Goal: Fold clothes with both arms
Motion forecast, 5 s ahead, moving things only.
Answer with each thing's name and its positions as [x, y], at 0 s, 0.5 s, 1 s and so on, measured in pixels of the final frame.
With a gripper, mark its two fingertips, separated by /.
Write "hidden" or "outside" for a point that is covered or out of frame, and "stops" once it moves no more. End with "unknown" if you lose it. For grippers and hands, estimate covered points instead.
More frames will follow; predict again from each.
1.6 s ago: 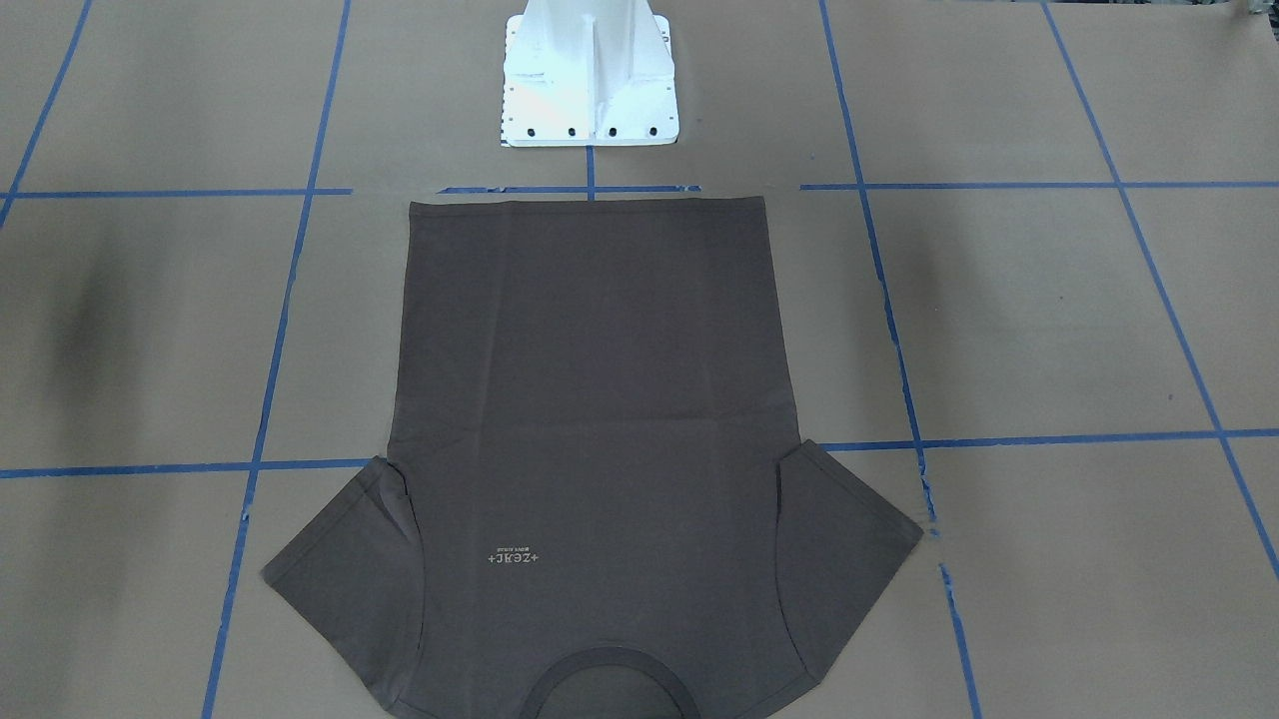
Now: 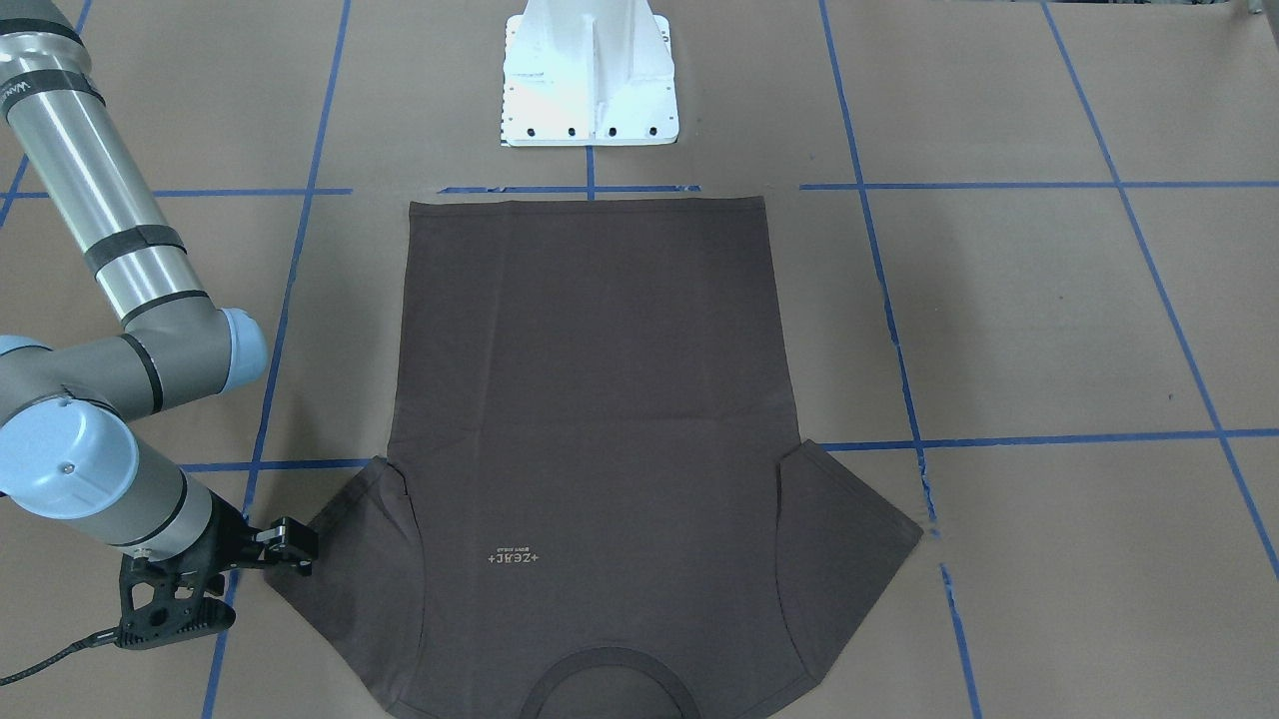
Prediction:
robot's left gripper: outside outside outside outside outside outside outside/[1187, 467] [1067, 524]/[989, 520] [968, 531]/[896, 535] [937, 535]/[867, 541] [937, 537]/[869, 544]
robot's right gripper: [306, 568]/[225, 587] [304, 570]/[242, 584] [289, 578]/[270, 582] [327, 585]/[325, 585] [470, 564]/[468, 565] [510, 565]/[505, 567] [504, 549]/[440, 564] [391, 483]/[308, 494] [379, 466]/[298, 473] [398, 462]/[319, 465] [402, 455]/[322, 458]

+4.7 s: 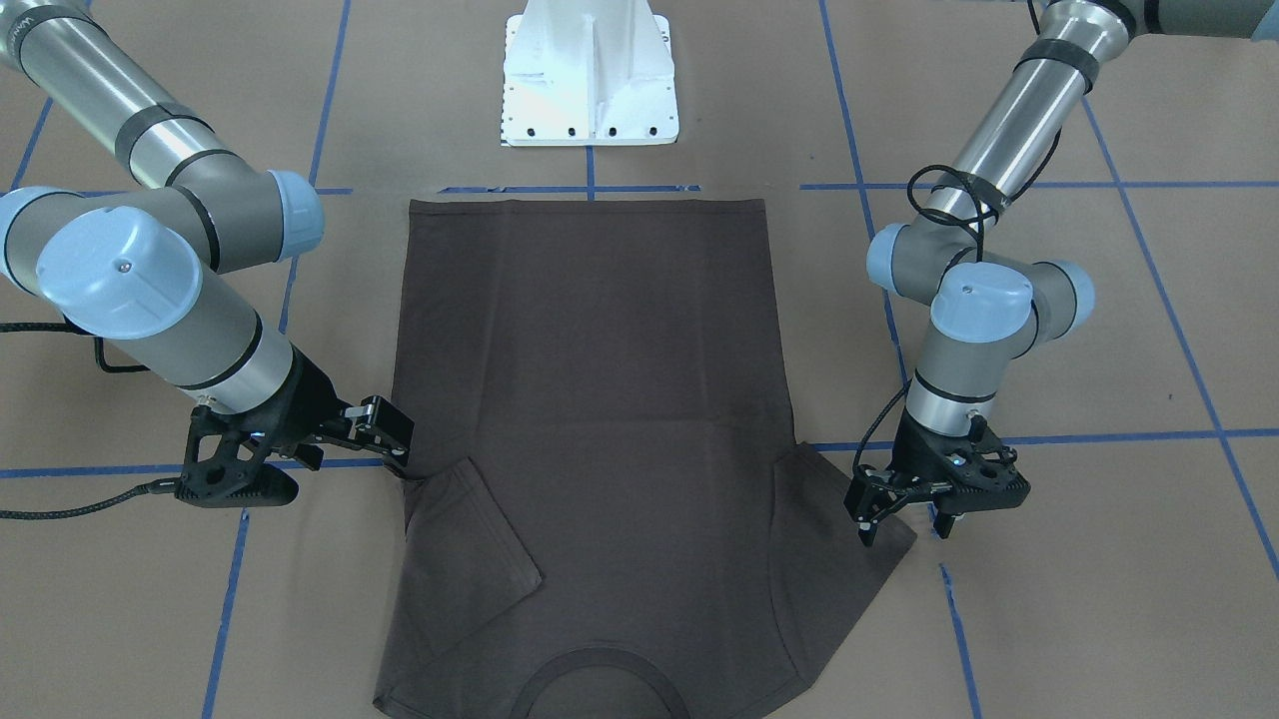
robot's left gripper: [934, 535]/[865, 542] [937, 538]/[870, 544] [926, 543]/[879, 547] [911, 546]/[886, 548] [881, 545]/[880, 545] [797, 567]/[795, 567] [705, 572]/[703, 572] [688, 571]/[681, 572] [710, 529]/[643, 532] [808, 447]/[729, 436] [839, 416]/[758, 403]
robot's right gripper: [403, 460]/[323, 463] [399, 454]/[319, 457] [393, 455]/[313, 459] [385, 458]/[303, 464] [377, 459]/[294, 467] [354, 450]/[270, 467] [352, 445]/[268, 463] [351, 444]/[267, 462] [362, 396]/[280, 411] [412, 285]/[340, 296] [461, 225]/[400, 230]

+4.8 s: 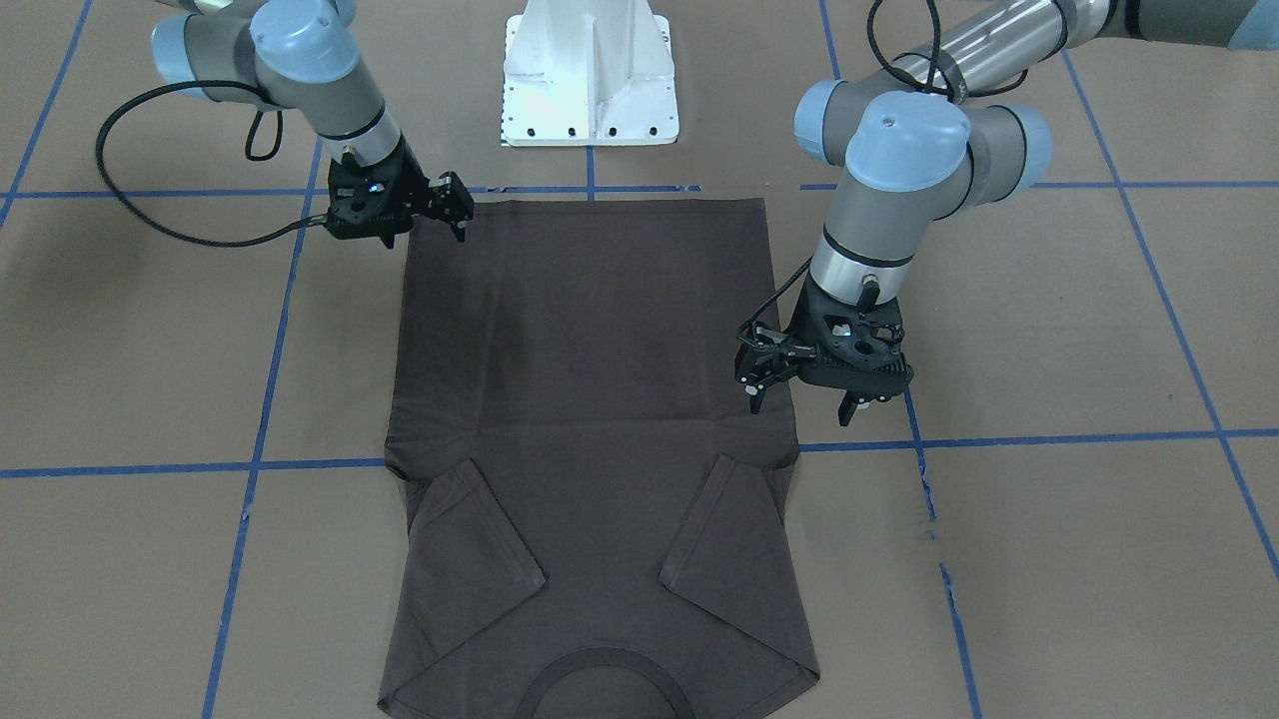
robot's left gripper: [835, 424]/[754, 412] [841, 404]/[759, 391] [842, 401]/[760, 386] [849, 403]/[767, 390] [854, 403]/[771, 390] [870, 315]/[801, 317] [797, 225]/[743, 240] [775, 198]/[724, 215] [774, 198]/[729, 214] [775, 201]/[739, 214] [757, 208]/[753, 210]
robot's right gripper: [458, 241]/[393, 247] [447, 221]/[388, 223] [440, 220]/[386, 220] [427, 216]/[415, 217] [426, 206]/[425, 206] [431, 195]/[429, 195] [425, 184]/[424, 185] stops

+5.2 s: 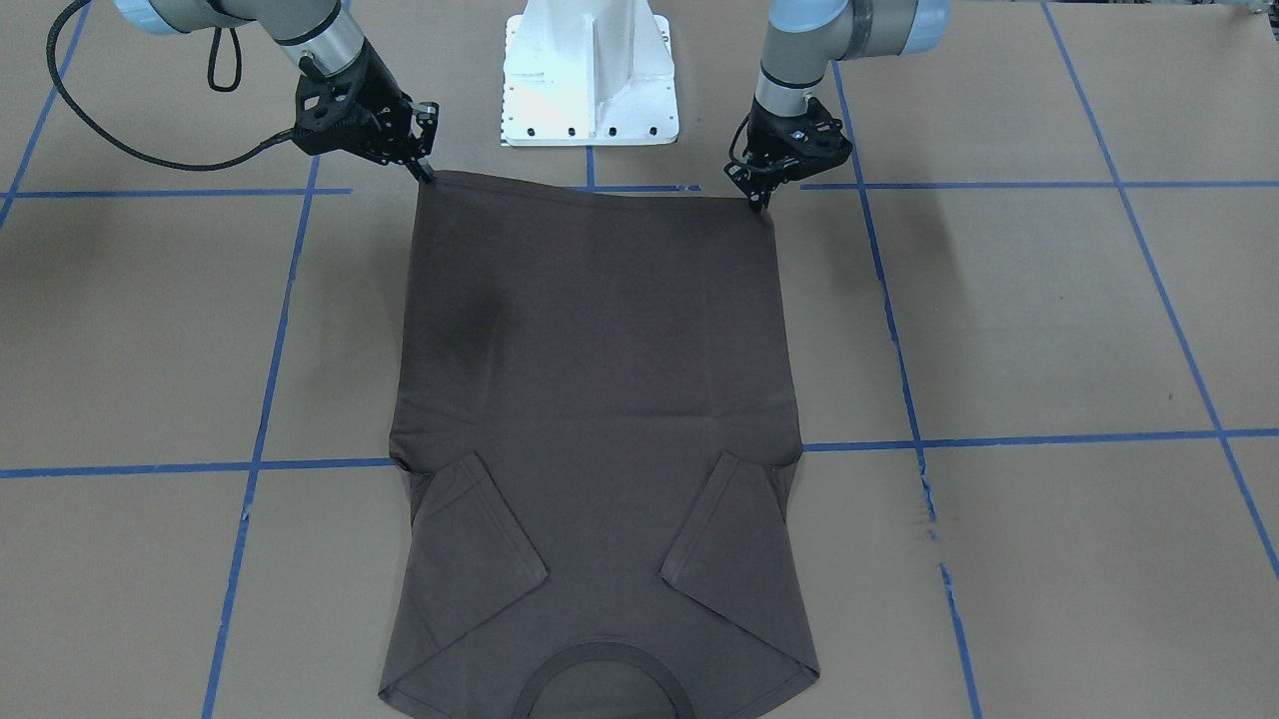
dark brown T-shirt: [596, 459] [585, 408] [570, 332] [566, 342] [567, 382] [567, 422] [567, 430] stops
robot's left gripper: [754, 204]/[752, 205] [752, 147]/[751, 147] [725, 66]/[723, 66] [716, 61]/[714, 60] [739, 175]/[737, 175] [780, 336]/[779, 336] [798, 434]/[796, 434] [806, 456]/[805, 456] [778, 477]/[776, 478] [793, 483]/[768, 488] [828, 477]/[759, 492]
robot's right gripper: [428, 178]/[426, 178] [401, 136]/[399, 136] [389, 48]/[388, 49] [393, 97]/[391, 98] [356, 235]/[354, 236] [347, 373]/[345, 373] [342, 466]/[340, 466] [326, 517]/[323, 516] [351, 538]/[348, 538] [367, 530]/[334, 529] [386, 459]/[317, 461]

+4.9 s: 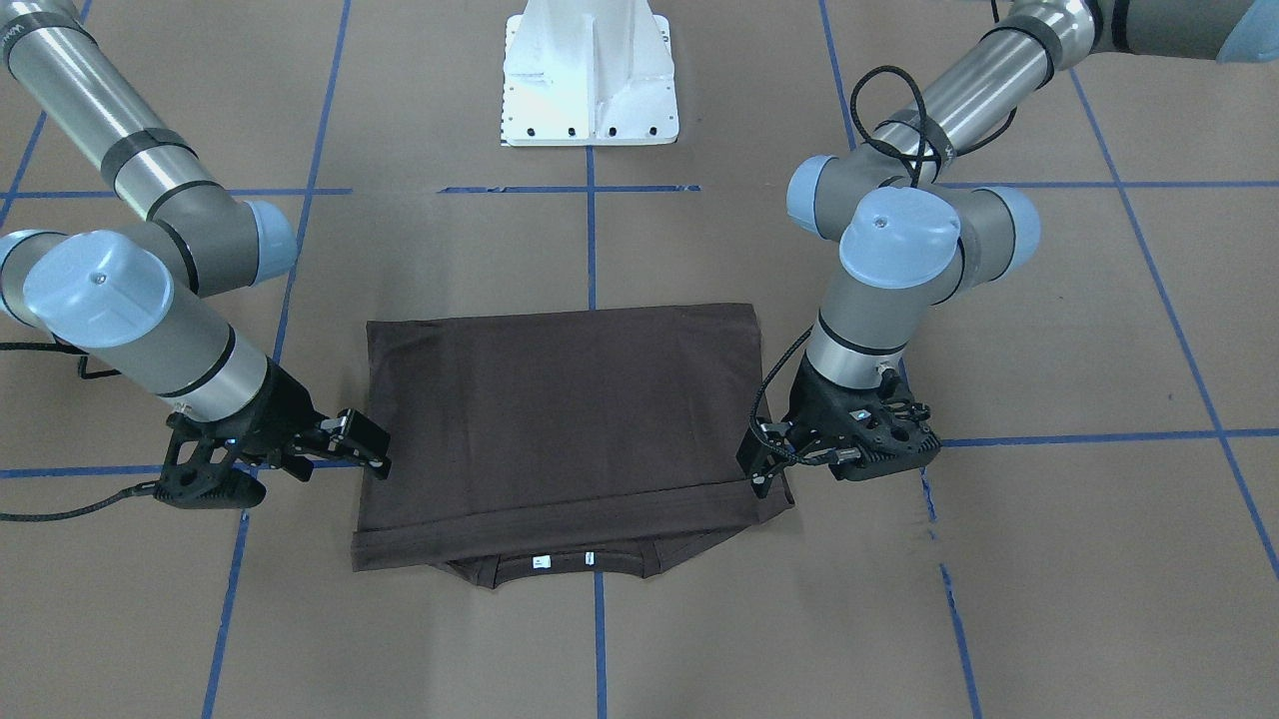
dark brown T-shirt: [566, 435] [566, 435] [565, 435] [563, 434] [535, 393] [492, 327] [452, 266] stops
robot's left gripper: [827, 479]/[761, 493] [827, 469]/[754, 484] [828, 468]/[755, 482] [828, 466]/[755, 480] [826, 464]/[754, 478] [826, 448]/[755, 461] [783, 372]/[721, 387] [698, 261]/[655, 284] [680, 228]/[642, 251] [676, 234]/[638, 257] [674, 241]/[639, 263]
robot's right gripper: [383, 475]/[316, 477] [388, 360]/[326, 363] [405, 336]/[354, 339] [379, 343]/[376, 343] [372, 248]/[371, 248] [362, 105]/[362, 106] [410, 100]/[375, 115] [413, 148]/[356, 173] [414, 163]/[356, 188] stops

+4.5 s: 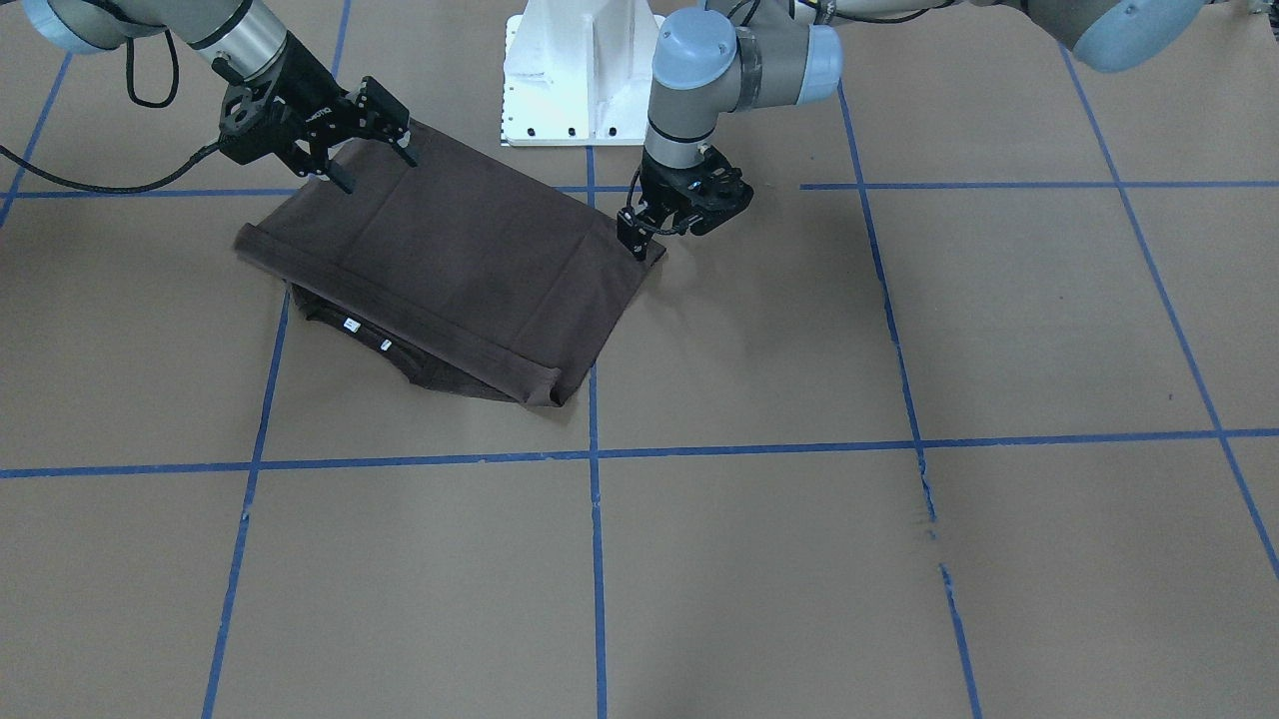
dark brown T-shirt: [452, 266] [452, 266] [452, 266] [452, 266] [477, 276] [538, 310] [558, 350] [579, 390] [586, 405] stops
robot's left gripper: [676, 234]/[638, 257] [674, 241]/[639, 263] [672, 247]/[645, 264] [659, 257]/[657, 258] [675, 275]/[673, 276] [755, 370]/[753, 371] [750, 483]/[748, 484] [710, 572]/[708, 573] [738, 589]/[700, 599] [813, 535]/[736, 553] [862, 432]/[785, 444]
robot's right gripper: [415, 165]/[357, 190] [414, 166]/[356, 191] [414, 166]/[355, 190] [412, 167]/[353, 191] [410, 168]/[351, 192] [407, 170]/[348, 194] [406, 174]/[346, 197] [404, 173]/[345, 197] [401, 192]/[341, 213] [436, 247]/[369, 261] [526, 251]/[460, 257]

